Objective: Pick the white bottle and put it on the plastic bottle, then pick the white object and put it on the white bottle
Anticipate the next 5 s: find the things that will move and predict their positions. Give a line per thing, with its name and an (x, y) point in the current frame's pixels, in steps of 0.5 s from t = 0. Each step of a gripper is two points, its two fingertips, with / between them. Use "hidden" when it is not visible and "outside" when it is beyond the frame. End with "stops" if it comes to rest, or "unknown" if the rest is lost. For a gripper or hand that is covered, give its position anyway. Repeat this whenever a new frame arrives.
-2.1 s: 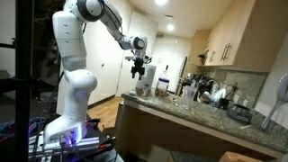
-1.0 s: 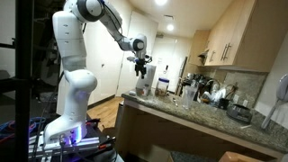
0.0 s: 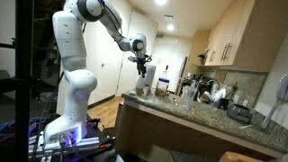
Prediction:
small white bottle with orange label: (146, 90) (146, 90) (146, 90) (146, 90) (146, 90) (146, 90) (146, 90) (146, 90) (144, 86) (138, 75) (141, 69)
gripper: (144, 78)/(140, 75) (143, 77)/(140, 74) (149, 79)/(147, 76) (151, 85)/(149, 81) (151, 91)/(149, 86) (148, 88)/(145, 84) (148, 88)/(145, 83) (148, 89)/(146, 87) (146, 87)/(145, 84) (140, 71)/(137, 70) (140, 67)/(138, 65)

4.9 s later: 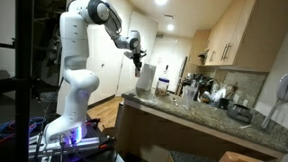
small white bottle with orange label: (137, 72) (149, 61) (156, 58) (163, 58) (166, 61) (166, 64) (167, 66) (167, 67) (167, 71) (167, 73) (165, 74)
gripper: (139, 71)/(137, 69) (150, 56)/(148, 54) (156, 56)/(155, 54) (164, 56)/(164, 54) (166, 58)/(166, 56) (165, 63)/(166, 61) (165, 64)/(166, 62) (167, 66)/(169, 64) (168, 70)/(169, 69) (167, 71)/(169, 69) (165, 73)/(167, 71)

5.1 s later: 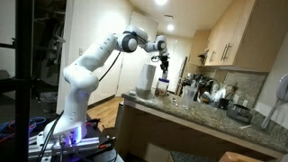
gripper: (165, 73)/(167, 71) (164, 73)/(167, 71) (164, 69)/(167, 66) (161, 52)/(163, 48) (150, 42)/(153, 39) (138, 52)/(144, 52) (139, 54)/(146, 54) (138, 69)/(144, 70) (127, 74)/(132, 75) (128, 80)/(133, 81) (127, 86)/(132, 86)

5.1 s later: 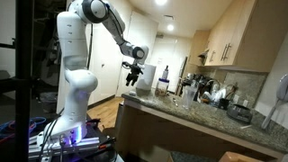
gripper: (128, 86)/(132, 86) (133, 86)/(136, 85) (133, 86)/(136, 84) (135, 86)/(137, 83) (134, 84)/(136, 82) (135, 74)/(137, 73) (126, 71)/(129, 72) (121, 70)/(124, 71) (129, 82)/(133, 83) (128, 90)/(130, 89) (128, 91)/(130, 89)

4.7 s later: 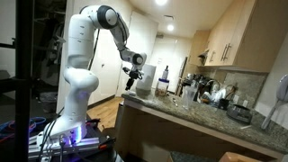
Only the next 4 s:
gripper: (127, 90)/(129, 89) (133, 92)/(134, 90) (135, 92)/(135, 89) (134, 92)/(135, 89) (131, 92)/(132, 89) (128, 92)/(130, 90) (131, 92)/(132, 90) (132, 92)/(133, 90) (129, 92)/(131, 90)

